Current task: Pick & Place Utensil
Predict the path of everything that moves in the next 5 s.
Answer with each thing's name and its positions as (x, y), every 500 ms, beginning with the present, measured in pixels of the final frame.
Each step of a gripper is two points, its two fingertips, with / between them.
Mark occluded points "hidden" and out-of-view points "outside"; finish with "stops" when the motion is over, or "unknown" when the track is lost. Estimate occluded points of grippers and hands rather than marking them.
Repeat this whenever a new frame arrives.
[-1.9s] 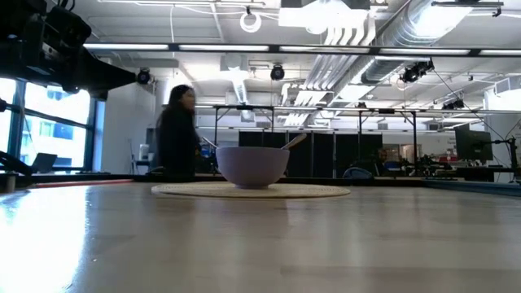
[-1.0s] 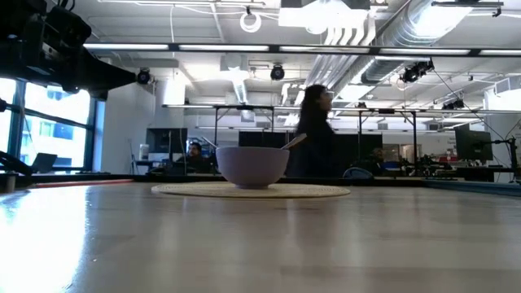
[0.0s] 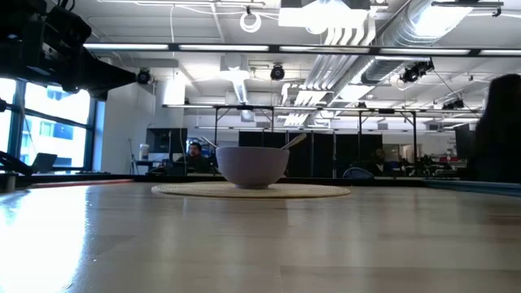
red ribbed cup: hidden hidden hidden (379, 120) (338, 135) (335, 146) (354, 154) (401, 155) (434, 155) stops
robot's right gripper: outside outside outside (379, 101)/(379, 101) (345, 122)/(345, 122) (342, 133)/(341, 133) (363, 133)/(363, 133) (414, 132)/(414, 132) (465, 133)/(461, 133) (471, 77)/(437, 86) outside/(506, 105)

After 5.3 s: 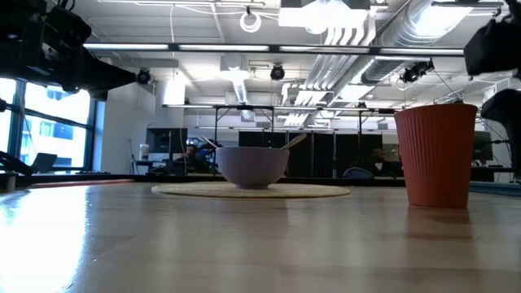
red ribbed cup: (436, 155) (436, 155) (436, 155) (428, 146) (378, 133) (324, 138) (304, 154) (304, 159) stops
robot's right gripper: outside outside/(483, 193) (466, 169)/(430, 170) (430, 131)/(404, 140) (363, 116)/(371, 123) (308, 119)/(320, 120) (290, 144)/(303, 145) (290, 148)/(303, 150) (292, 155)/(306, 155) (302, 166)/(315, 164) (330, 144)/(343, 139)

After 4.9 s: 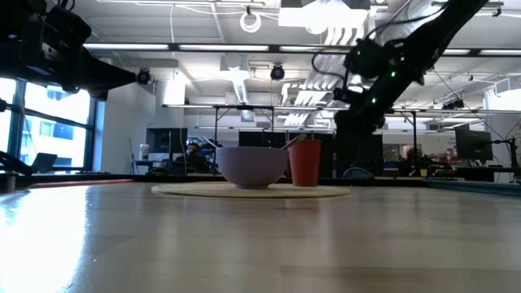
red straw: (81, 184) (81, 184) (81, 184) (81, 184) (81, 184) (81, 184) (81, 184) (104, 164) (160, 117) (196, 80) (209, 70)
robot's left gripper: (137, 79)/(137, 79) (138, 69)/(138, 69) (140, 58)/(140, 58) (116, 91)/(116, 91) (91, 137)/(92, 137) (76, 166)/(90, 167) (71, 177)/(82, 178) (82, 179)/(83, 179) (162, 119)/(162, 119) (191, 84)/(191, 84) (207, 73)/(207, 73)
robot's right gripper: (329, 153)/(342, 148) (326, 123)/(337, 126) (312, 90)/(325, 103) (301, 66)/(311, 86) (303, 63)/(308, 84) (307, 60)/(307, 83) (312, 66)/(310, 88) (312, 66)/(310, 88) (297, 49)/(302, 73) (258, 39)/(270, 68) (226, 10)/(233, 48)

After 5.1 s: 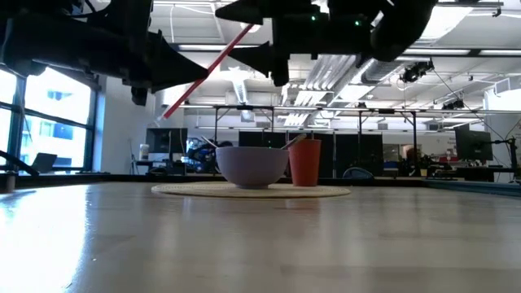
red straw: (210, 69) (213, 65) (214, 62) (215, 61) (215, 61) (228, 59) (267, 63) (307, 84) (306, 111) (318, 123) (325, 126)
robot's left gripper: (207, 73)/(207, 73) (208, 65)/(208, 65) (217, 59)/(217, 59) (217, 59)/(217, 59) (217, 59)/(217, 59) (216, 60)/(217, 59) (169, 62)/(174, 57) (172, 81)/(177, 74) (193, 85)/(200, 75) (202, 85)/(207, 78) (186, 68)/(188, 59)
robot's right gripper: (220, 10)/(229, 47) (217, 32)/(227, 58) (218, 31)/(226, 53) (219, 36)/(223, 47) (221, 40)/(222, 43) (222, 44)/(222, 44) (270, 43)/(270, 43) (303, 77)/(303, 77) (296, 109)/(299, 109) (313, 56)/(324, 59) (334, 19)/(340, 27)

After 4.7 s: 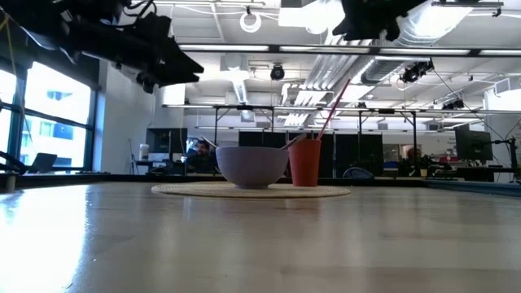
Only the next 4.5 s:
robot's left gripper: (196, 75)/(201, 68) (174, 65)/(175, 56) (158, 67)/(157, 58) (152, 76)/(148, 68) (144, 78)/(144, 76) (139, 65)/(139, 64) stops
robot's right gripper: (329, 34)/(339, 38) (346, 14)/(347, 25) (379, 42)/(377, 53) (388, 84)/(387, 91) (388, 88)/(387, 95) stops

